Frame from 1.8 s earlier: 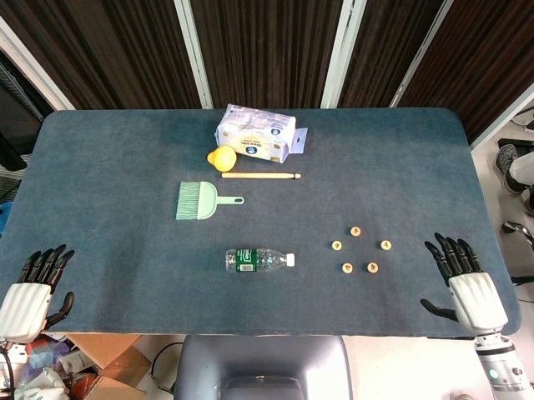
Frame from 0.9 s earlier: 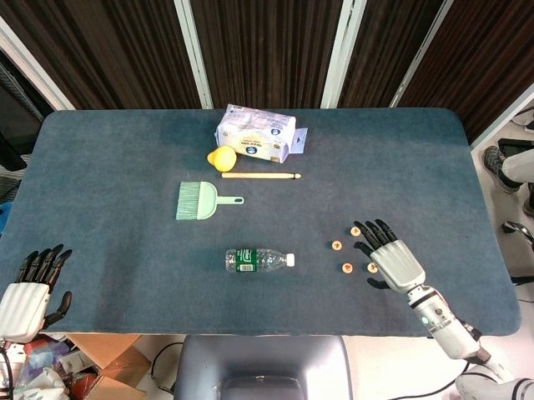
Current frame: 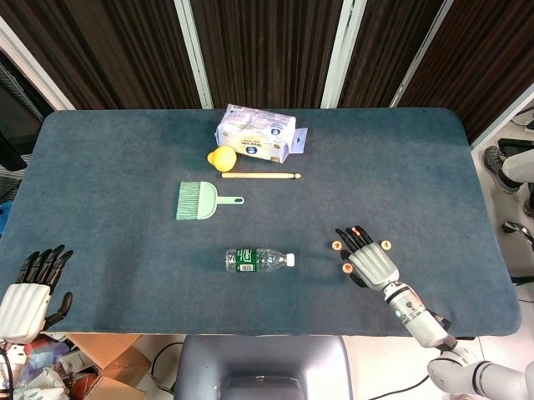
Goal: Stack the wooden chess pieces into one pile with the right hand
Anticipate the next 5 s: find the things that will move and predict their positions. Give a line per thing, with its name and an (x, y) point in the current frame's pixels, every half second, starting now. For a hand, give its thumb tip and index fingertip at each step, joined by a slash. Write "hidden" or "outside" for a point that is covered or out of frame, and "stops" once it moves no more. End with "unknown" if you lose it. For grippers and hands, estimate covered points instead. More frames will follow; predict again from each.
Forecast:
round wooden chess piece: (347, 267) (347, 267) (346, 256) (344, 245) (338, 241) stops
right robot hand: (350, 274)/(343, 258) (349, 274)/(343, 261) (347, 263)/(342, 249) (344, 252)/(340, 238) (339, 248)/(335, 234) (339, 249)/(334, 236) (342, 249)/(334, 232) (357, 260)/(346, 239) (380, 280)/(369, 259) (379, 276)/(372, 259) (375, 274)/(370, 261)

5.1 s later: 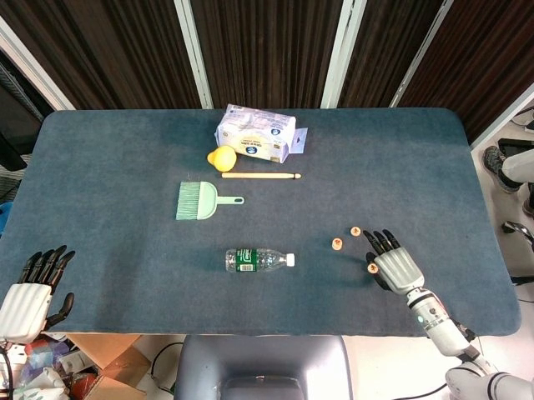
round wooden chess piece: (372, 267) (371, 267) (353, 238) (340, 238) stops
round wooden chess piece: hidden hidden hidden (385, 245) (385, 245) hidden (385, 245) (385, 245) (386, 246) (381, 242) (352, 232)
right robot hand: (375, 274)/(370, 261) (373, 273)/(369, 260) (354, 245)/(350, 232) (341, 245)/(337, 232) (340, 247)/(336, 233) (342, 247)/(336, 231) (374, 252)/(368, 235) (386, 252)/(382, 237) (385, 252)/(383, 239) (380, 249)/(378, 237) (350, 238)/(348, 226)

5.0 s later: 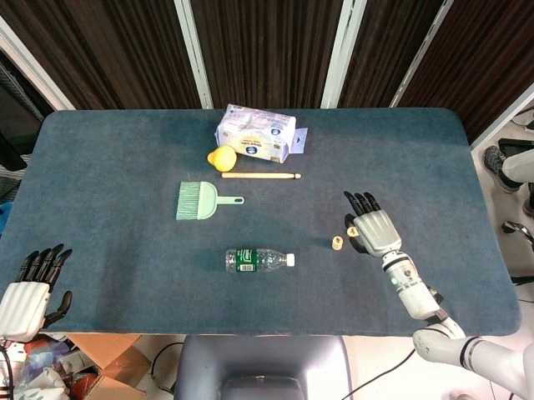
round wooden chess piece: (352, 232) (344, 236) (339, 239) stops
round wooden chess piece: (355, 231) hidden hidden hidden (355, 231) (355, 231) (355, 231) (356, 230) (354, 228) (344, 234) (341, 238)
right robot hand: (350, 238)/(348, 226) (344, 243)/(340, 230) (339, 246)/(335, 233) (340, 245)/(333, 230) (358, 238)/(352, 223) (360, 238)/(355, 222) (357, 238)/(353, 224) (356, 237)/(354, 224) (354, 234)/(352, 221) (345, 240)/(341, 227) (342, 244)/(338, 231)

